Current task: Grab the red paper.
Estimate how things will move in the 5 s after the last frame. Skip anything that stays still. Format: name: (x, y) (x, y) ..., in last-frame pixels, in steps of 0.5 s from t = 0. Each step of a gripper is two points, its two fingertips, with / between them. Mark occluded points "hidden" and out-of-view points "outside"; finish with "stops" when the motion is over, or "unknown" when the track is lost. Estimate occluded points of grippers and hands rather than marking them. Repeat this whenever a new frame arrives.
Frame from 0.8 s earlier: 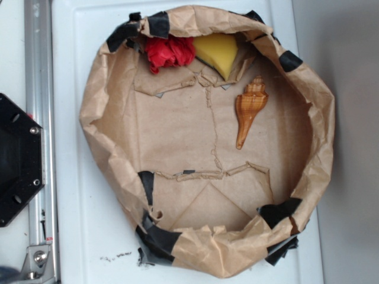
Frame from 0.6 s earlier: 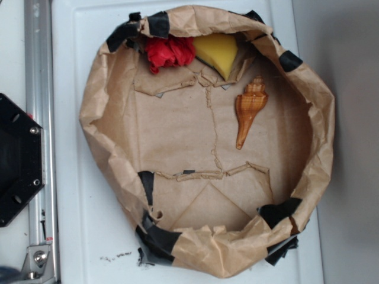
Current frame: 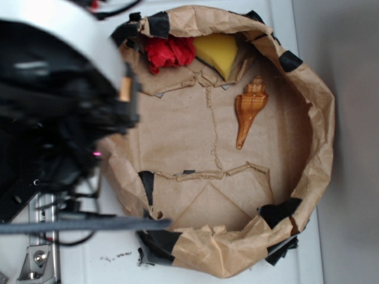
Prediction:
crumpled red paper: (169, 53) hidden hidden hidden (169, 53) (169, 54) (168, 58) (166, 62) (162, 65) (170, 87) (179, 108)
yellow sponge: (217, 53) (217, 53) (217, 53) (217, 53) (217, 53) (217, 54) (219, 57) (222, 61) (224, 68) hidden hidden
robot's right gripper: (100, 90)/(88, 169) (164, 62)/(150, 127) (164, 62)/(150, 127) (185, 68)/(161, 121) (195, 46)/(169, 94) (194, 34)/(168, 82) (194, 36)/(176, 82) (189, 53)/(178, 82) (189, 56)/(182, 75) (202, 93)/(199, 113) (217, 108)/(216, 131)

